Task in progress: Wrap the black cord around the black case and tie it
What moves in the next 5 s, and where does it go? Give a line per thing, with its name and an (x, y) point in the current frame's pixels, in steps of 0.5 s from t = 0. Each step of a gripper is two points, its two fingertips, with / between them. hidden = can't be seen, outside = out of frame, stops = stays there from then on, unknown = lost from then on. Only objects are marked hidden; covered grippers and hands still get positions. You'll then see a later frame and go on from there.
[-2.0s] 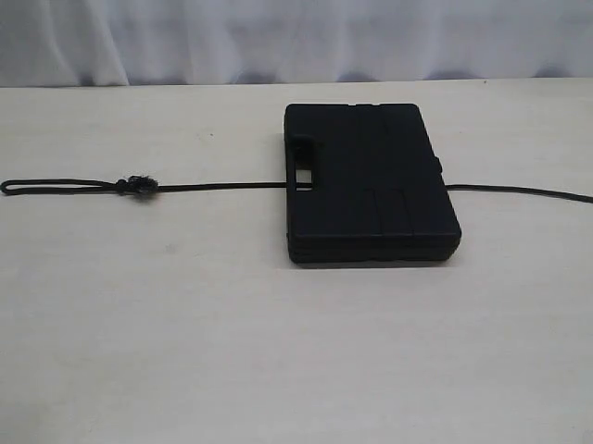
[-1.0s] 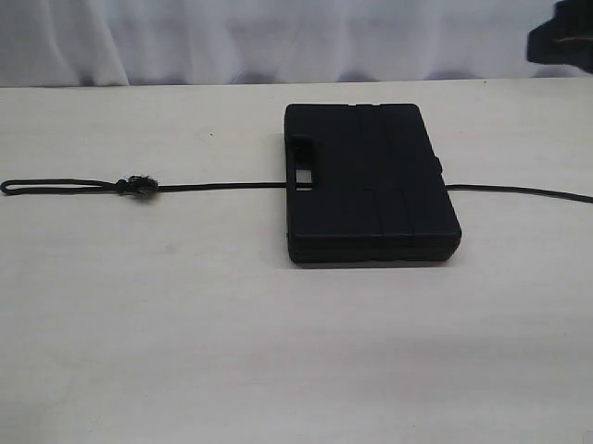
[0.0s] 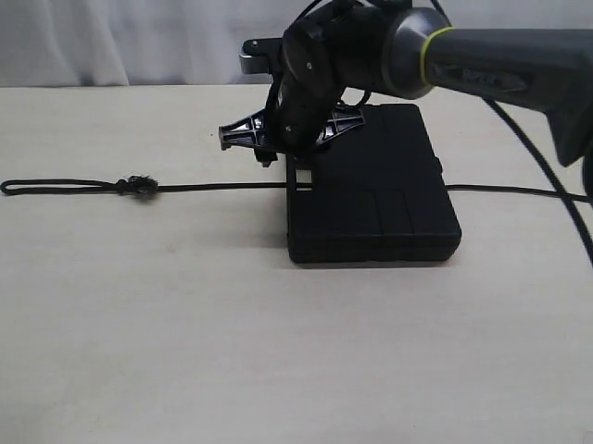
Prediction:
black case: (369, 183) (369, 183) (369, 183) (370, 182) (371, 181) (372, 179) (363, 171) (352, 159) (341, 147) (342, 147) (348, 148)
black cord with knotted loop: (276, 185) (276, 185) (276, 185) (275, 185) (275, 185) (274, 185) (256, 191) stops
robot's right gripper: (261, 158)/(297, 153) (270, 170)/(304, 163) (268, 177)/(301, 169) (270, 184)/(303, 176) (275, 180)/(299, 175) (283, 179)/(296, 176) (291, 104)/(306, 102) (303, 71)/(315, 78) (335, 70)/(349, 75) (334, 71)/(358, 76) (344, 75)/(368, 78)

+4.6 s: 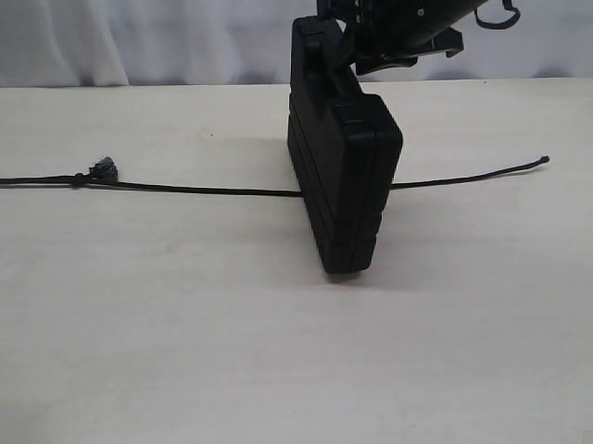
robot's right gripper: (333, 72)/(357, 77) (344, 75)/(368, 78) (336, 74)/(368, 78) (331, 72)/(363, 78) (332, 67)/(364, 75) (333, 66)/(365, 74) (330, 59)/(361, 67) (333, 60)/(359, 66) (341, 59)/(354, 62) stops

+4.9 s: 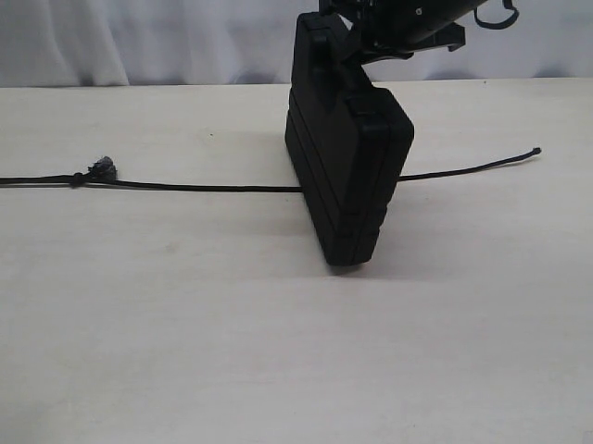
black cord with knotted loop: (254, 189) (254, 189) (254, 189) (254, 189) (254, 189) (254, 189) (255, 188) (270, 209) (269, 215) (268, 214) (265, 209)
robot's left gripper: outside outside outside outside (44, 112)/(76, 121) (15, 173)/(42, 195) (58, 159)/(76, 185) (149, 222)/(155, 221) (155, 199)/(171, 210) (154, 207)/(157, 234) (135, 213)/(139, 218)

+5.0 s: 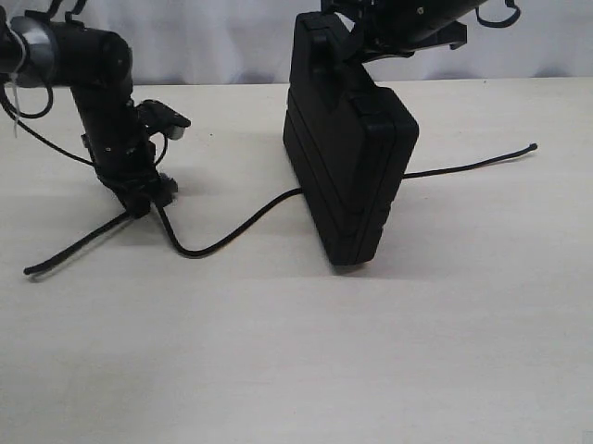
robot's left gripper: (134, 213)/(139, 218) (166, 239)/(173, 237) (133, 207)/(140, 204) (121, 219)/(158, 208) (88, 129)/(124, 150) (130, 178)/(107, 219) (144, 176)/(127, 206) (147, 184)/(148, 185) (104, 212)/(133, 213) (100, 184)/(108, 207) (115, 203)/(87, 239)

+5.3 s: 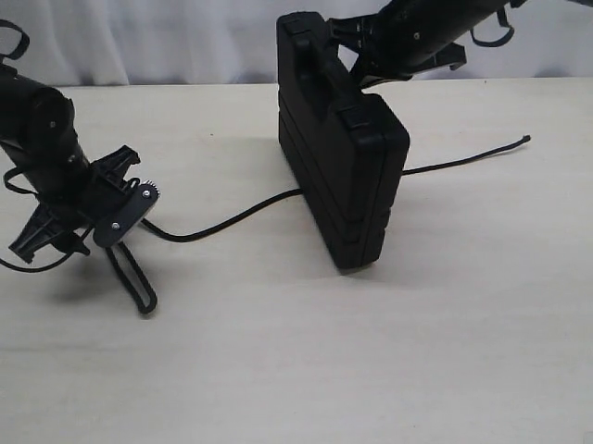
robot's left gripper: (119, 216)/(85, 249) (123, 212)/(91, 245) (127, 205)/(96, 238) (130, 204)/(101, 239) (133, 202)/(105, 237) (154, 139)/(156, 155) (336, 57)/(336, 57) (379, 106)/(379, 106) (375, 110)/(375, 110) stops
robot's right gripper: (352, 79)/(355, 80) (352, 83)/(355, 84) (352, 83)/(355, 84) (352, 80)/(355, 80) (352, 67)/(355, 68) (353, 66)/(356, 67) (353, 66)/(356, 67) (353, 66)/(356, 67) (341, 40)/(362, 42) (331, 61)/(356, 63) (334, 62)/(345, 63)

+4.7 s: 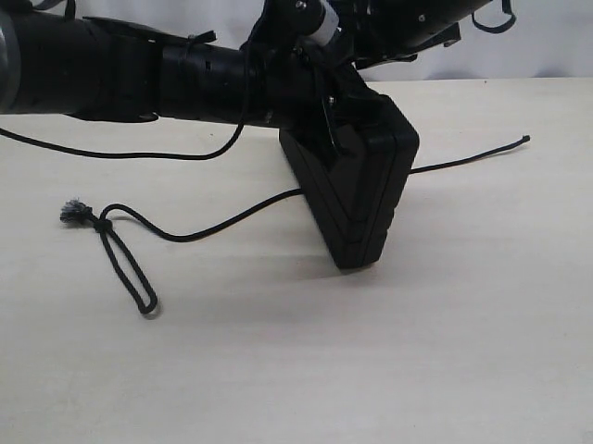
robot's left gripper: (375, 110)/(375, 110) (367, 103)/(367, 103) outside (244, 42)/(244, 42) (276, 75)/(276, 75) (298, 139)/(298, 139) (318, 135)/(318, 135) (318, 138)/(318, 138) (318, 140)/(318, 140) (316, 139)/(316, 139) (312, 138)/(312, 138)
robot's right gripper: (330, 60)/(356, 63) (333, 62)/(344, 63) (333, 58)/(341, 60) (334, 58)/(341, 59) (326, 63)/(349, 64) (327, 63)/(350, 64) (324, 63)/(348, 64) (320, 62)/(344, 64) (314, 62)/(336, 62) (316, 76)/(339, 74) (320, 74)/(339, 74)

